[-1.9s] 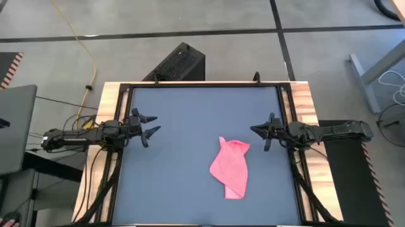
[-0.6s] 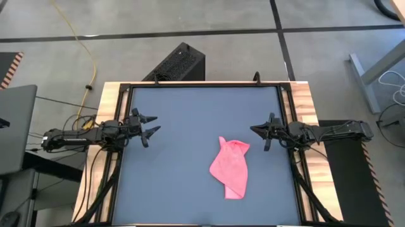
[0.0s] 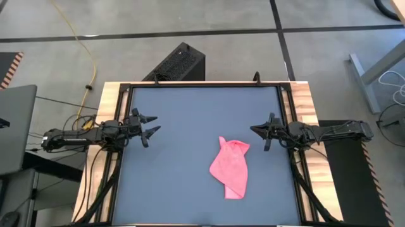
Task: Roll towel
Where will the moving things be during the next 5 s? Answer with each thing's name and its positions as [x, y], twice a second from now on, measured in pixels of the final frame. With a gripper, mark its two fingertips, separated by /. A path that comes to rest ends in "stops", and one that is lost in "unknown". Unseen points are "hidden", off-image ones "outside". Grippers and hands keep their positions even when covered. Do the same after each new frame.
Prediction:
robot's left gripper: [158, 118]/[161, 126] [158, 118]/[161, 126] [158, 118]/[161, 126] [158, 118]/[161, 126] [158, 118]/[161, 126] [158, 118]/[161, 126] [158, 118]/[161, 126] [159, 123]/[161, 127] [161, 132]/[159, 139] [169, 140]/[168, 149] [177, 146]/[176, 155]
robot's right gripper: [250, 128]/[250, 127] [250, 128]/[250, 127] [250, 128]/[250, 127] [250, 128]/[250, 127] [250, 128]/[250, 127] [250, 128]/[250, 127] [250, 128]/[250, 127] [250, 126]/[250, 126] [242, 141]/[242, 140] [241, 143]/[242, 139] [245, 146]/[246, 139]

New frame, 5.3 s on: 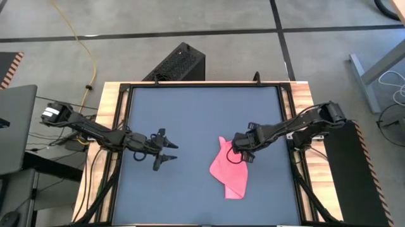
pink towel: [231, 167] [228, 163] [217, 140] [211, 127] [211, 128] [211, 128] [206, 126] [192, 118] [190, 125] [198, 174] [197, 173]
robot's left gripper: [179, 148]/[178, 157] [180, 144]/[180, 153] [181, 146]/[179, 155] [184, 133]/[187, 142] [193, 127]/[195, 135] [197, 134]/[198, 138] [190, 131]/[190, 131] [161, 95]/[161, 95] [166, 143]/[166, 143] [162, 198]/[162, 198] [174, 166]/[174, 166]
robot's right gripper: [245, 144]/[246, 140] [231, 138]/[231, 138] [219, 113]/[219, 113] [212, 111]/[212, 111] [211, 112]/[211, 111] [212, 112]/[212, 112] [223, 106]/[223, 105] [215, 84]/[215, 83] [220, 126]/[220, 126] [222, 195]/[222, 195] [213, 162]/[213, 162]

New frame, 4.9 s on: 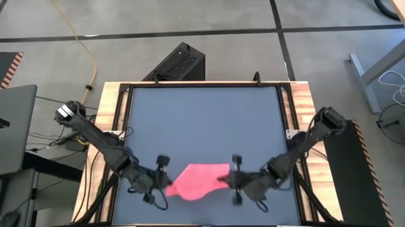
pink towel: [199, 180] [191, 133] [186, 128] [184, 157] [182, 163] [182, 159] [182, 158] [182, 156] [183, 157] [188, 158] [189, 165]
robot's left gripper: [174, 182]/[174, 182] [165, 105]/[165, 105] [161, 164]/[161, 164] [155, 195]/[155, 195] [158, 166]/[158, 166] [157, 151]/[157, 151] [160, 148]/[160, 148] [163, 148]/[164, 153] [167, 162]/[166, 167] [168, 144]/[168, 147] [173, 159]/[172, 163]
robot's right gripper: [216, 178]/[216, 178] [210, 106]/[210, 105] [214, 165]/[214, 165] [211, 201]/[211, 201] [206, 170]/[206, 170] [205, 146]/[205, 145] [206, 143]/[207, 142] [211, 142]/[213, 139] [205, 149]/[206, 146] [208, 172]/[209, 169] [207, 170]/[208, 166]

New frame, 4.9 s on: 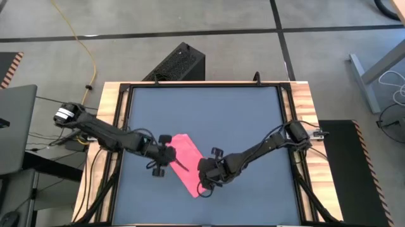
pink towel: [189, 165] [187, 165] [187, 165] [186, 164] [183, 163] [182, 162] [183, 162] [180, 164] [177, 165] stops
robot's left gripper: [174, 158]/[173, 161] [172, 145]/[171, 149] [184, 153]/[183, 156] [179, 169]/[178, 172] [173, 161]/[171, 164] [170, 156]/[169, 159] [175, 175]/[174, 178] [165, 180]/[164, 183] [158, 173]/[156, 176] [160, 176]/[159, 180] [164, 179]/[161, 185]
robot's right gripper: [204, 171]/[205, 167] [204, 181]/[205, 178] [199, 164]/[200, 160] [196, 146]/[197, 143] [199, 160]/[200, 159] [200, 157]/[200, 156] [205, 158]/[205, 157] [210, 160]/[211, 157] [209, 160]/[211, 157] [203, 160]/[204, 156] [203, 162]/[203, 158]

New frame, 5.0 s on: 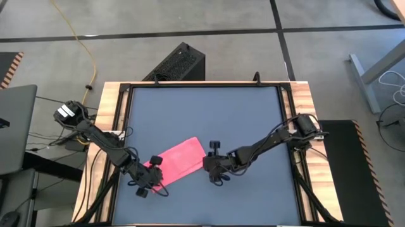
robot's left gripper: [164, 180]/[161, 186] [162, 179]/[160, 186] [162, 179]/[160, 186] [159, 184]/[157, 190] [160, 185]/[158, 191] [160, 186]/[158, 192] [159, 189]/[159, 189] [156, 183]/[156, 183] [154, 185]/[154, 185] [155, 189]/[155, 190] [155, 187]/[154, 192]
robot's right gripper: [203, 162]/[203, 158] [202, 161]/[201, 157] [202, 160]/[202, 156] [203, 157]/[203, 156] [203, 156]/[203, 155] [203, 155]/[203, 155] [203, 155]/[203, 155] [199, 154]/[199, 154] [203, 157]/[203, 157] [204, 157]/[204, 157] [206, 162]/[205, 158]

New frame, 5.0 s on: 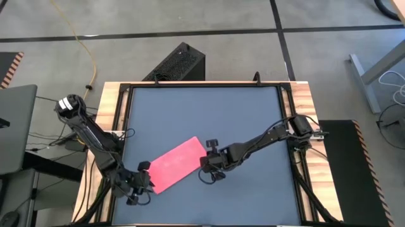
pink towel: [177, 165] [177, 165] [177, 162] [182, 147] [185, 141] stops
robot's left gripper: [155, 187]/[154, 192] [156, 168]/[156, 172] [155, 163]/[156, 166] [163, 179]/[162, 182] [167, 176]/[166, 179] [164, 171]/[164, 174] [170, 173]/[169, 176] [171, 171]/[170, 177] [165, 158]/[164, 165] stops
robot's right gripper: [206, 162]/[205, 158] [199, 162]/[200, 155] [199, 155]/[199, 150] [198, 128]/[198, 123] [192, 124]/[193, 119] [185, 166]/[185, 161] [183, 174]/[183, 169] [184, 175]/[183, 170] [189, 175]/[188, 170] [187, 173]/[186, 169] [187, 172]/[186, 166]

